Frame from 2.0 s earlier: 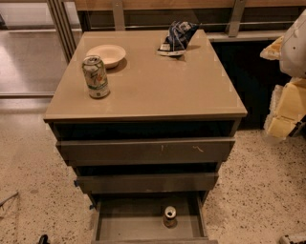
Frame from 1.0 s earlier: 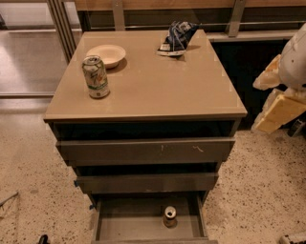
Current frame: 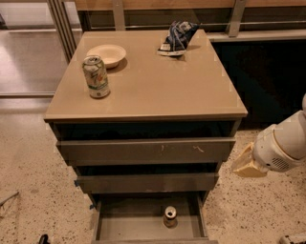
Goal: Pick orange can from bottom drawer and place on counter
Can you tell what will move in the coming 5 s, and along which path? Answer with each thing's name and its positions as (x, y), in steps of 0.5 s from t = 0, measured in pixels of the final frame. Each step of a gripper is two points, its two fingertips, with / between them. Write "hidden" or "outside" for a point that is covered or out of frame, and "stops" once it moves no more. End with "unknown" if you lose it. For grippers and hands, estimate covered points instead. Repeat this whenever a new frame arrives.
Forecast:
robot gripper: (233, 167)/(234, 171) (232, 170)/(233, 174) (222, 182)/(224, 187) (213, 192)/(215, 197) (213, 193)/(215, 197) (203, 201)/(205, 206) (193, 205)/(194, 209) (187, 210)/(188, 213) (185, 213)/(186, 217) (185, 216)/(186, 220) (184, 218)/(184, 222)

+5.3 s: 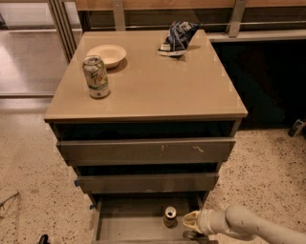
orange can: (170, 217) (170, 217) (170, 217) (170, 217) (170, 217) (170, 217) (170, 217) (170, 218) (170, 219) (172, 218) (175, 213)
robot gripper: (183, 219)/(184, 223) (180, 218)/(181, 223) (179, 206)/(177, 232) (178, 201)/(174, 235) (176, 200)/(171, 232) (173, 201)/(169, 231) (170, 204)/(166, 228) (169, 206)/(166, 226) (169, 208)/(165, 227) (171, 207)/(168, 226) (173, 202)/(170, 223)

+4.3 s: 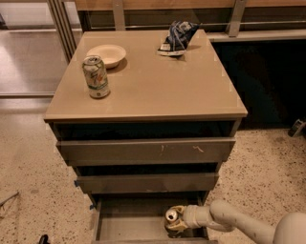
orange can: (171, 220) (174, 215) (175, 213) (174, 211) (174, 204) (172, 191) (174, 183) (176, 171) (178, 153) (180, 137) (180, 113)
robot gripper: (170, 209)/(167, 227) (172, 204)/(169, 224) (173, 202)/(170, 223) (172, 199)/(169, 221) (172, 192)/(168, 216) (170, 177)/(166, 203) (171, 169)/(168, 196) (173, 156)/(169, 185) (177, 137)/(170, 169) (181, 120)/(173, 149) (181, 95)/(172, 121)

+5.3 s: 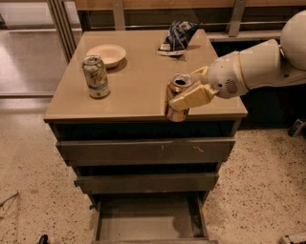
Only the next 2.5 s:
orange can: (178, 97) (176, 91) (174, 84) (172, 86) stops
robot gripper: (181, 80)/(170, 104) (178, 74)/(168, 97) (176, 68)/(166, 91) (174, 71)/(164, 92) (173, 73)/(163, 93) (173, 73)/(163, 92)

